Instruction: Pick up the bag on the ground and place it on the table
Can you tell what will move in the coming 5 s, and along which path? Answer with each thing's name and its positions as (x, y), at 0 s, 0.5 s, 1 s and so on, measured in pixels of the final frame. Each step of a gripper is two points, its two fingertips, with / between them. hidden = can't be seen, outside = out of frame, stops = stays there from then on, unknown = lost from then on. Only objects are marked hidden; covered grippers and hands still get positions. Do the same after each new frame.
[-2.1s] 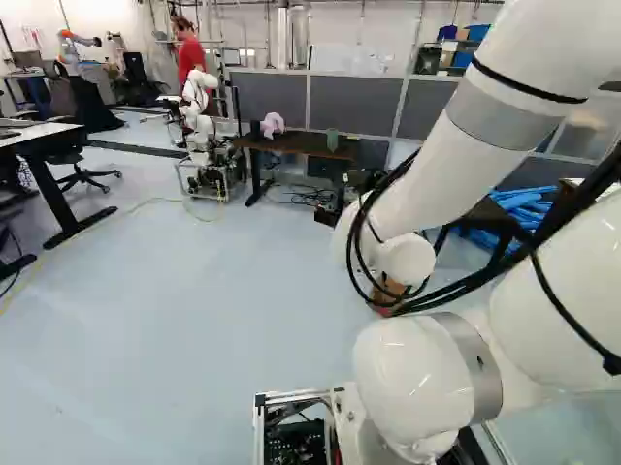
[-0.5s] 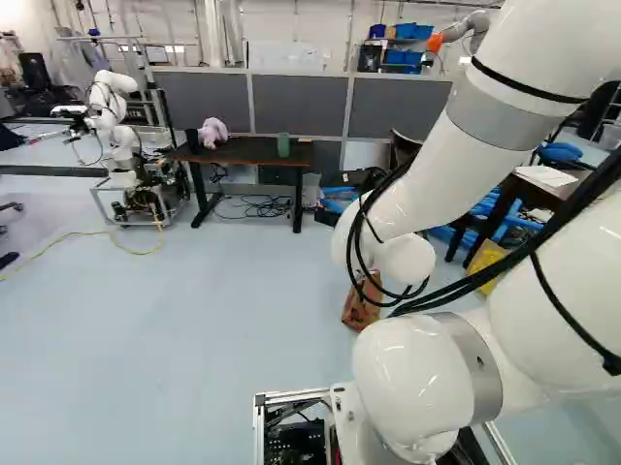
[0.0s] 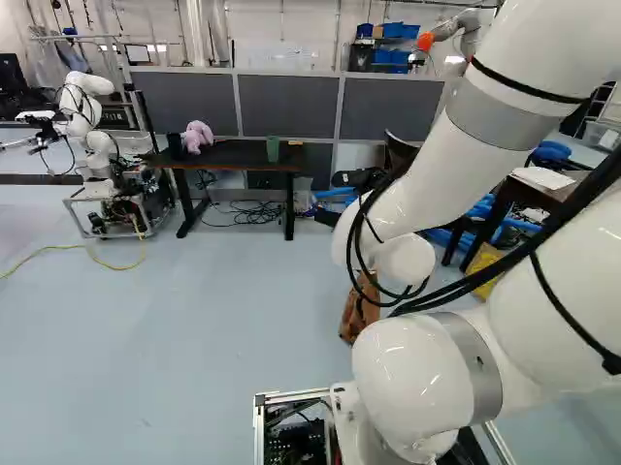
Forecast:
robot's right gripper: (321, 209)/(363, 207) (321, 204)/(362, 203) (331, 201)/(371, 202) (342, 209)/(380, 213) (349, 219)/(385, 224) (350, 227)/(384, 232) (347, 234)/(380, 239) (349, 241)/(380, 247) (349, 253)/(380, 259) (350, 263)/(380, 270) (350, 270)/(380, 277)

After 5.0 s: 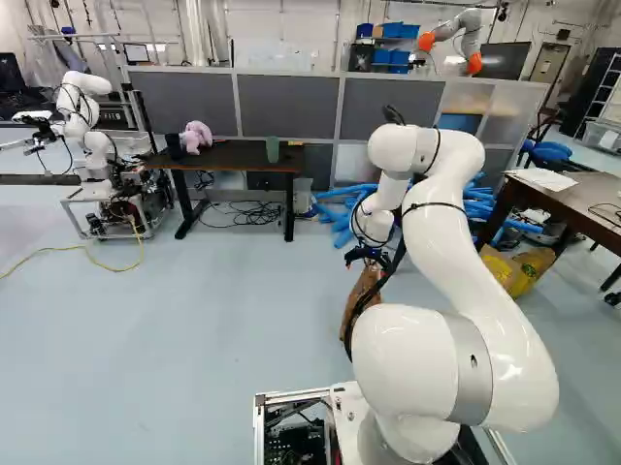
brown paper bag: (361, 307) (361, 307) (361, 307) (361, 307) (361, 307) (361, 310) (360, 314) (357, 316) (353, 319) (351, 322) (347, 325)
robot's right gripper: (350, 270)/(380, 277) (349, 278)/(378, 285) (348, 282)/(376, 294) (348, 286)/(374, 300) (347, 288)/(373, 302) (349, 291)/(369, 302) (357, 298)/(359, 299) (359, 298)/(359, 299) (359, 302)/(360, 302) (357, 303)/(358, 303) (352, 303)/(353, 303)

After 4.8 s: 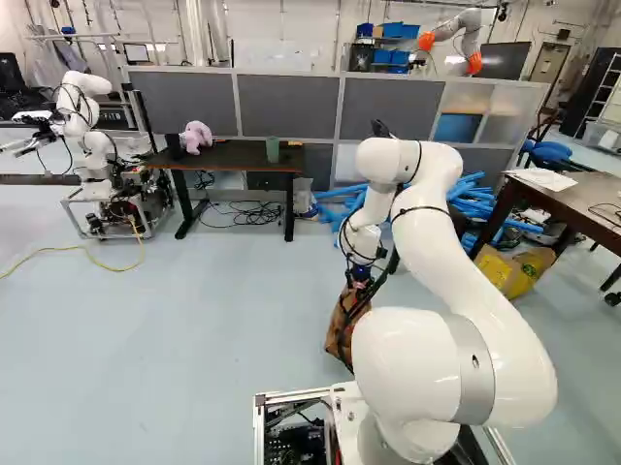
brown paper bag: (348, 325) (345, 326) (343, 328) (343, 328) (343, 326) (344, 321) (345, 316) (345, 310) (345, 303) (346, 297) (346, 292)
robot's right gripper: (354, 303)/(355, 303) (349, 303)/(350, 303) (347, 303)/(348, 303) (347, 303)/(348, 303) (348, 301)/(349, 301) (349, 294)/(350, 295) (350, 288)/(351, 288) (351, 283)/(352, 284) (352, 278)/(353, 278) (353, 272)/(354, 272) (352, 265)/(353, 265)

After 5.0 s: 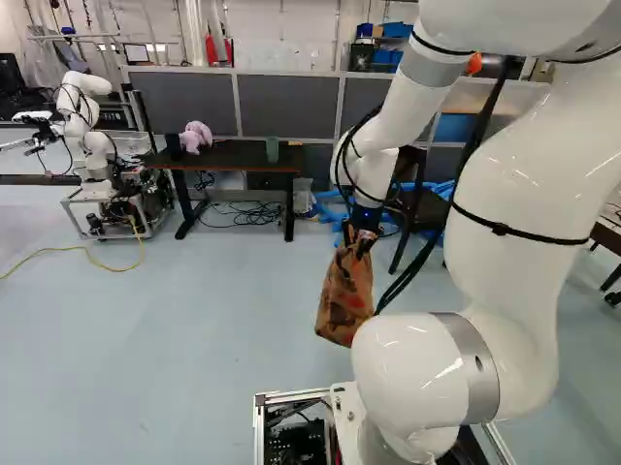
brown paper bag: (346, 292) (345, 286) (347, 277) (352, 264) (351, 254) (349, 244) (350, 235) (351, 226) stops
robot's right gripper: (352, 265)/(353, 265) (350, 257)/(351, 258) (353, 250)/(354, 250) (357, 237)/(359, 237) (355, 227)/(357, 228) (355, 216)/(356, 216) (357, 207)/(358, 207) (358, 196)/(360, 197) stops

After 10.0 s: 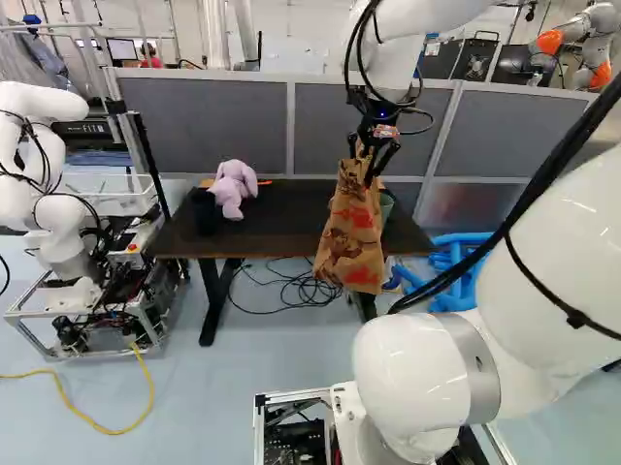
brown paper bag: (351, 226) (350, 226) (350, 223) (345, 215) (336, 206) (331, 199) (327, 195) (323, 196) (321, 199) stops
robot's right gripper: (358, 196)/(360, 196) (358, 196)/(360, 196) (357, 194)/(359, 194) (352, 189)/(354, 189) (341, 182)/(343, 182) (335, 176)/(337, 176) (331, 173)/(333, 173) (327, 176)/(328, 176) (324, 181)/(326, 181) (320, 180)/(330, 182) (308, 173)/(344, 179)

